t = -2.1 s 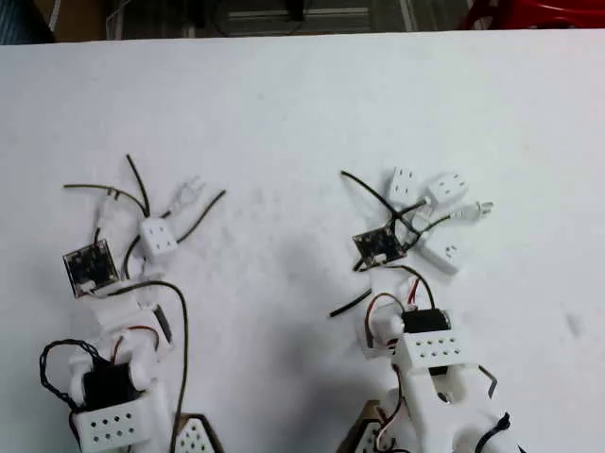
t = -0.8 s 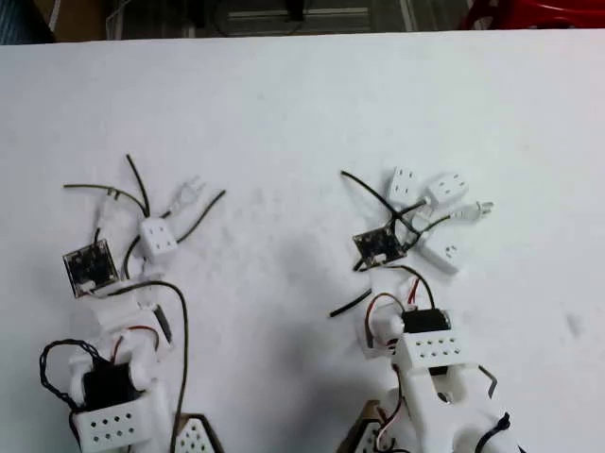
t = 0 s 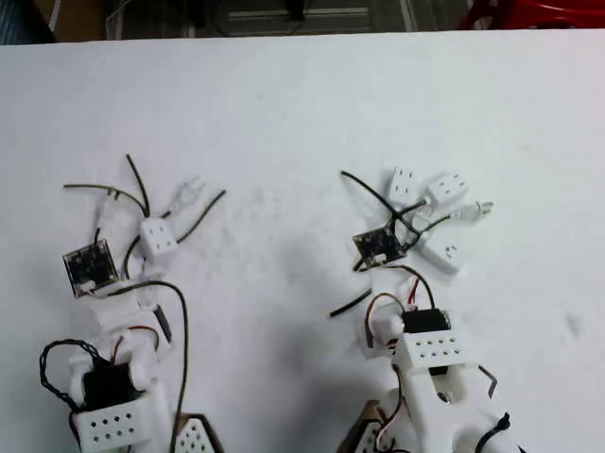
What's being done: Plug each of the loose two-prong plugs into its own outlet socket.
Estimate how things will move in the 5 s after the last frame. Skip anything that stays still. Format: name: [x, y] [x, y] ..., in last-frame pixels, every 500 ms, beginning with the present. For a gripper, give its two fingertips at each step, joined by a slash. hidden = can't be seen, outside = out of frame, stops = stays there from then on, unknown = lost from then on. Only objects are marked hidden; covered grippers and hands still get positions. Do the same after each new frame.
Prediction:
left gripper: [132, 304]/[141, 302] [132, 304]/[141, 302] [132, 304]/[141, 302] [132, 304]/[141, 302] [132, 304]/[141, 302] [130, 286]/[139, 284] [120, 254]/[128, 250] [104, 239]/[110, 236] [92, 225]/[98, 224] [94, 226]/[100, 225] [108, 193]/[124, 190]

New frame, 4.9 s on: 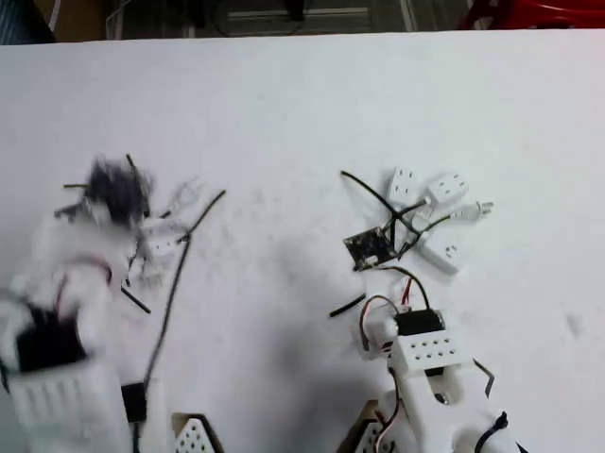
white outlet socket with black cord: [159, 240] [159, 240] [159, 240] [159, 240] [159, 240] [159, 240] [160, 240] [164, 240] [178, 243] [193, 247] [226, 295]
left gripper: [102, 189]/[111, 187] [130, 208]/[178, 203] [132, 236]/[174, 230] [137, 241]/[175, 235] [137, 241]/[175, 235] [140, 244]/[177, 240] [142, 247]/[179, 245] [148, 250]/[183, 250] [162, 251]/[196, 256] [177, 252]/[208, 261] [204, 292]/[221, 319]

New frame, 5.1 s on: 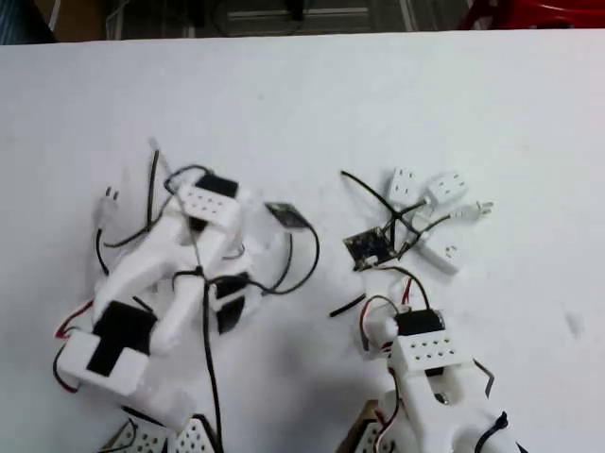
left gripper: [210, 302]/[223, 333] [212, 307]/[225, 340] [199, 258]/[226, 290] [188, 198]/[225, 224] [178, 190]/[214, 215] [174, 190]/[207, 214] [175, 190]/[203, 211] [178, 190]/[200, 208] [181, 190]/[198, 204] [186, 188]/[202, 201] [187, 172]/[201, 184]

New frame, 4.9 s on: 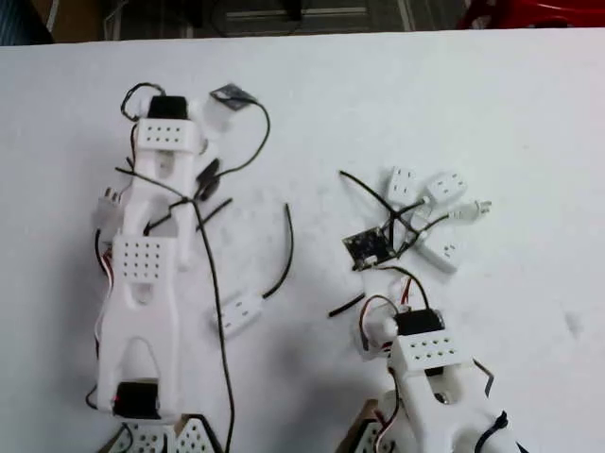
white two-prong plug with black cord: [197, 187] hidden [212, 94] [208, 156] [220, 204] [225, 194] [228, 200] [247, 210] [251, 214] [259, 217] hidden
left gripper: [191, 186]/[204, 199] [170, 118]/[189, 124] [197, 96]/[221, 102] [193, 148]/[227, 156] [207, 197]/[239, 205] [211, 191]/[244, 192] [215, 197]/[246, 199] [235, 211]/[266, 210] [241, 219]/[268, 213] [249, 222]/[278, 217] [248, 216]/[275, 214]
right gripper: [377, 303]/[386, 301] [377, 303]/[386, 301] [377, 303]/[386, 301] [377, 303]/[386, 301] [377, 303]/[386, 301] [377, 303]/[386, 301] [377, 303]/[386, 301] [377, 303]/[386, 301] [377, 293]/[385, 291] [363, 247]/[372, 244] [307, 220]/[316, 215]

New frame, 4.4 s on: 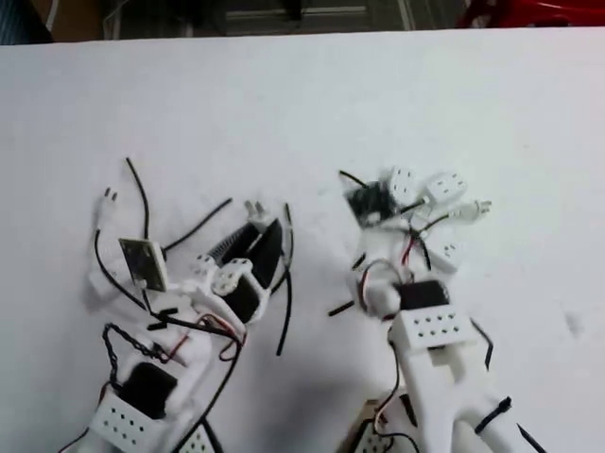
white two-prong plug with black cord: [259, 217] hidden hidden hidden [273, 191] [261, 185] [241, 194] hidden hidden hidden hidden
left gripper: [250, 223]/[278, 218] [248, 217]/[276, 214] [247, 212]/[274, 211] [249, 204]/[276, 206] [261, 189]/[288, 196] [248, 188]/[274, 192] [229, 201]/[248, 206] [212, 217]/[227, 223] [194, 235]/[210, 243] [177, 254]/[192, 263] [175, 272]/[188, 286]
right gripper: [374, 253]/[383, 250] [318, 225]/[327, 221] [262, 198]/[271, 192] [231, 160]/[241, 154] [295, 92]/[306, 87] [336, 73]/[348, 71] [416, 134]/[427, 134] [441, 180]/[451, 180] [429, 215]/[438, 215] [417, 250]/[426, 251] [412, 264]/[421, 265]

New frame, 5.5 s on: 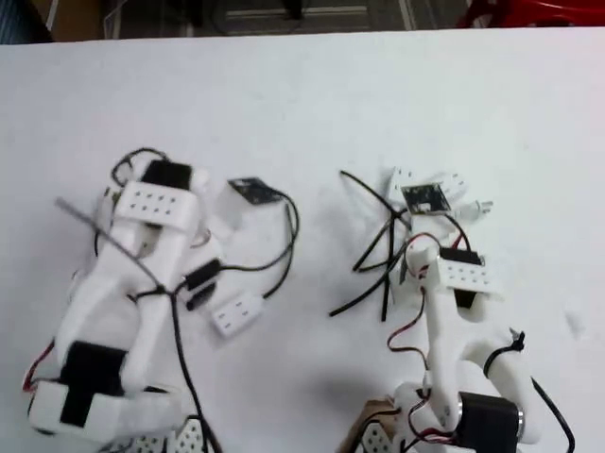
white outlet socket with black cord: [237, 314] [237, 314] [237, 314] [237, 316] [237, 316] [237, 316] [238, 316] [239, 316] [241, 315] [248, 313] [251, 314]
white two-prong plug with black cord: hidden hidden hidden [217, 298] [223, 294] [227, 293] [226, 290] [225, 292] [227, 296] [235, 299] hidden
left gripper: [182, 291]/[191, 308] [205, 298]/[214, 316] [205, 301]/[214, 319] [204, 307]/[212, 325] [207, 306]/[216, 325] [213, 307]/[223, 328] [219, 303]/[229, 323] [220, 299]/[230, 318] [221, 302]/[231, 320] [228, 314]/[238, 332] [237, 315]/[248, 332]

